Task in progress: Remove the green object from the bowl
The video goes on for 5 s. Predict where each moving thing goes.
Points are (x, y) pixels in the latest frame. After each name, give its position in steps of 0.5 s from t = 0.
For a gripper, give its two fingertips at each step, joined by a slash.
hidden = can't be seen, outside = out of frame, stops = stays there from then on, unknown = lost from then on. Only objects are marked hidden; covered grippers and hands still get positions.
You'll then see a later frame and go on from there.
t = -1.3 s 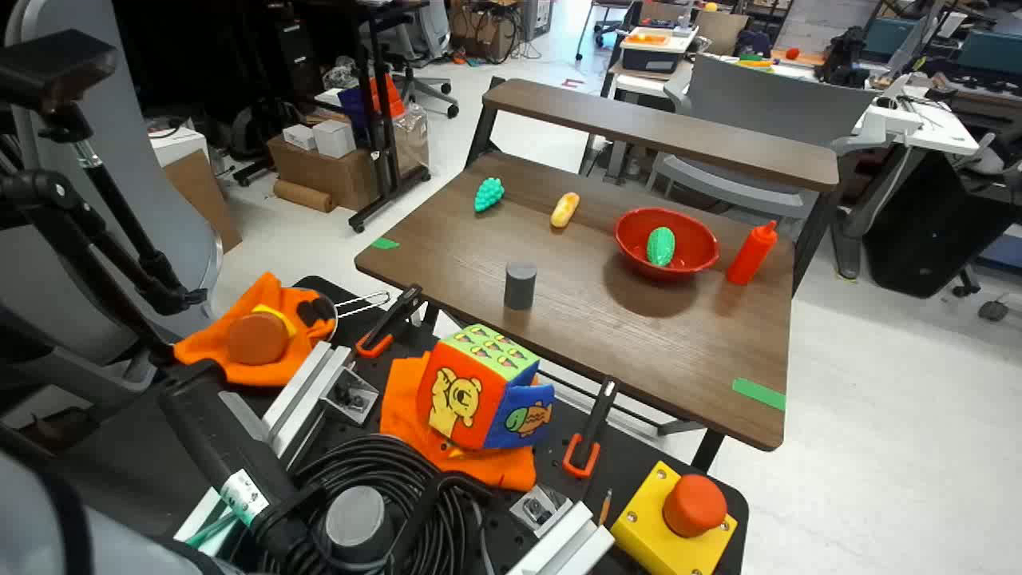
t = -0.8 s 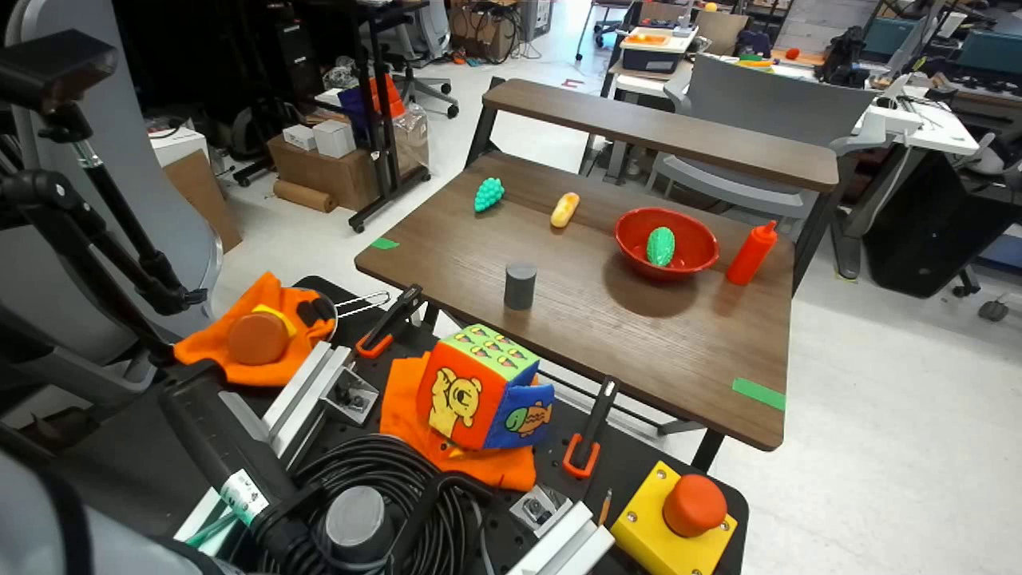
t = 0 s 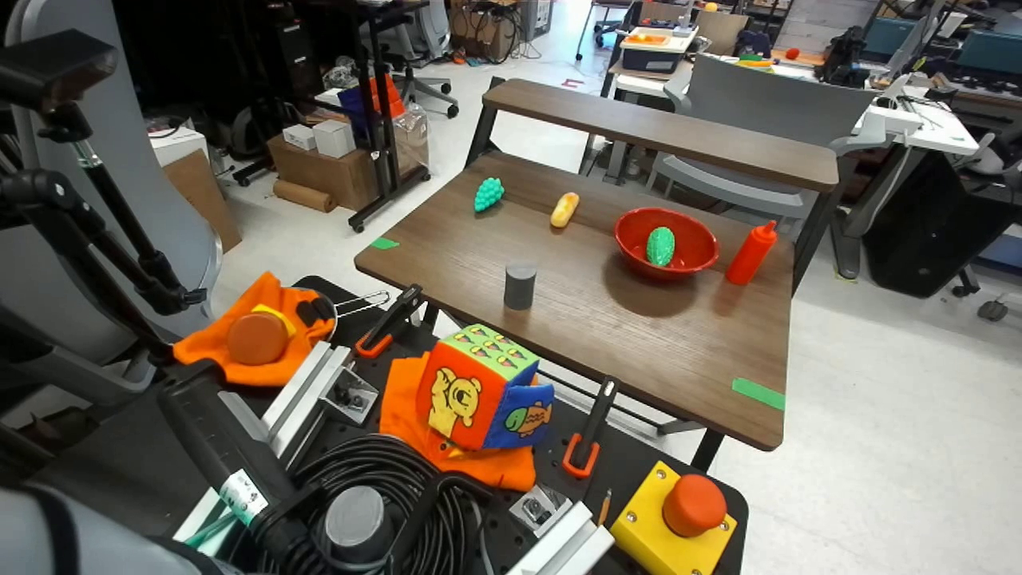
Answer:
green toy vegetable: (661, 246) (661, 246) (661, 246) (661, 246) (661, 246) (661, 246) (663, 242) (665, 237) (659, 188) (612, 181) (579, 219)
gripper: outside (646, 26)/(567, 8) (698, 110)/(625, 100) (702, 165)/(636, 153) (708, 222)/(647, 204) (700, 256)/(645, 237) (686, 267)/(637, 250) (672, 265)/(647, 256) (670, 207)/(643, 202) (628, 189)/(599, 185) (589, 237)/(560, 240)

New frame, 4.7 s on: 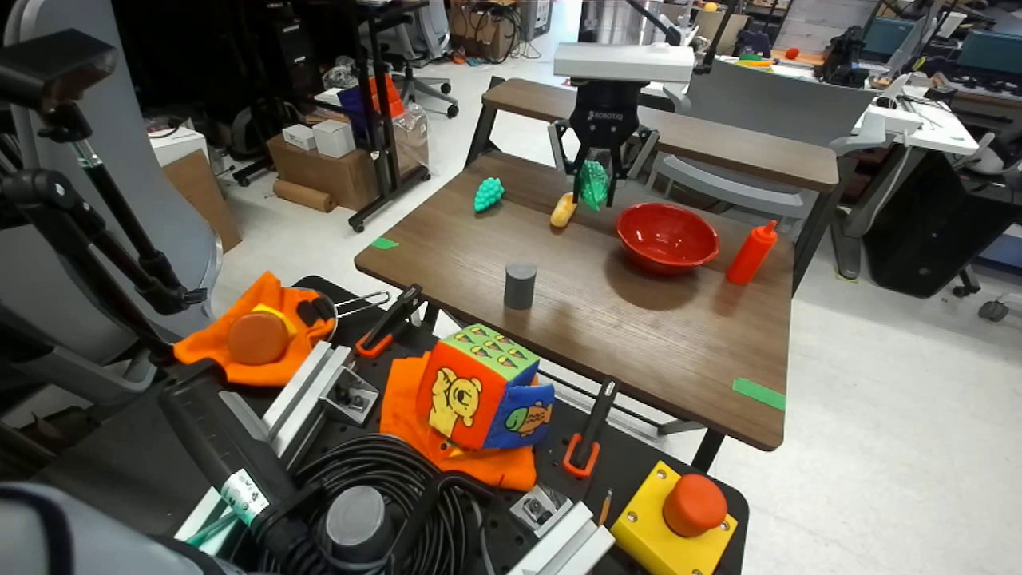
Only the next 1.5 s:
green toy vegetable: (592, 185) (573, 236) (577, 268) (579, 270)
gripper: (608, 204)/(579, 201) (589, 250)/(561, 254) (593, 280)/(567, 284) (605, 283)/(564, 288)

